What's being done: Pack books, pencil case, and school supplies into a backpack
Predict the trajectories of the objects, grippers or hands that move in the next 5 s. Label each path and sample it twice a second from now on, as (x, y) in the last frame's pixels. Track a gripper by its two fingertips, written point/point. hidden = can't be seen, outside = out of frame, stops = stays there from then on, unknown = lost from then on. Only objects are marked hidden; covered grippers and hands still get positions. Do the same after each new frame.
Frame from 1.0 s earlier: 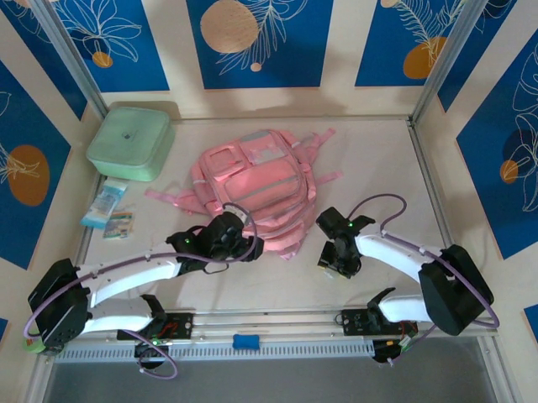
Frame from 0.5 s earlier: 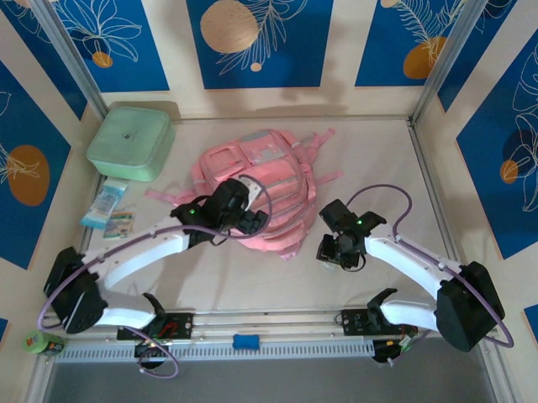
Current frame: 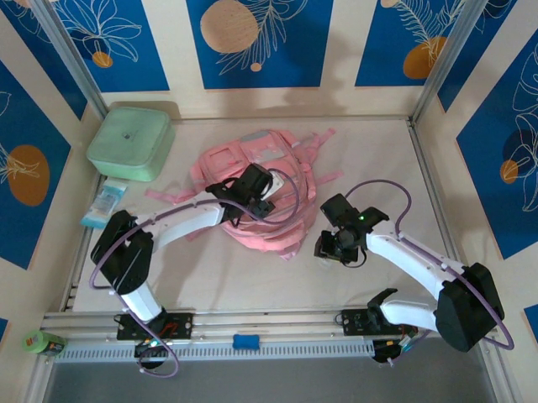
pink backpack: (255, 190) (255, 190) (259, 191) (265, 194) stops
small clear-wrapped stationery item: (325, 260) (323, 255) (307, 227) (297, 205) (296, 189) (289, 186) hidden hidden hidden hidden hidden
left gripper: (271, 209)/(263, 218) (263, 201)/(260, 205) (273, 199)/(270, 202) (280, 194)/(278, 197) (281, 192)/(278, 195) (281, 191)/(278, 195) (287, 187)/(285, 195) (278, 189)/(277, 198) (256, 195)/(255, 202) (235, 201)/(235, 206) (238, 199)/(237, 203)
right gripper: (321, 257)/(329, 261) (319, 253)/(327, 257) (306, 223)/(311, 228) (295, 200)/(302, 207) (294, 186)/(302, 193) (289, 183)/(294, 188) (297, 189)/(302, 196) (293, 200)/(298, 208) (271, 214)/(275, 221) (250, 227)/(254, 233) (261, 227)/(264, 231)

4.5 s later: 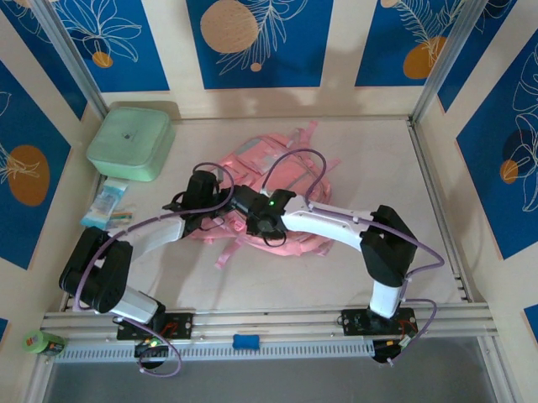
pink backpack: (266, 195) (265, 194) (264, 192) (263, 192) (263, 191) (261, 193) (249, 200) (242, 200) (242, 196) (240, 194) (238, 193)
left gripper: (235, 201)/(235, 206) (238, 199)/(237, 203) (240, 196)/(240, 201) (253, 210)/(256, 216) (261, 211)/(266, 218) (257, 217)/(258, 219) (229, 215)/(230, 218) (209, 204)/(210, 207) (209, 198)/(209, 202) (202, 197)/(202, 205) (184, 202)/(184, 211)
right gripper: (250, 227)/(254, 233) (261, 227)/(264, 231) (271, 227)/(273, 230) (273, 227)/(275, 230) (273, 227)/(276, 230) (275, 225)/(277, 228) (281, 218)/(284, 222) (274, 215)/(277, 219) (277, 200)/(279, 205) (294, 191)/(297, 201) (345, 198)/(344, 207)

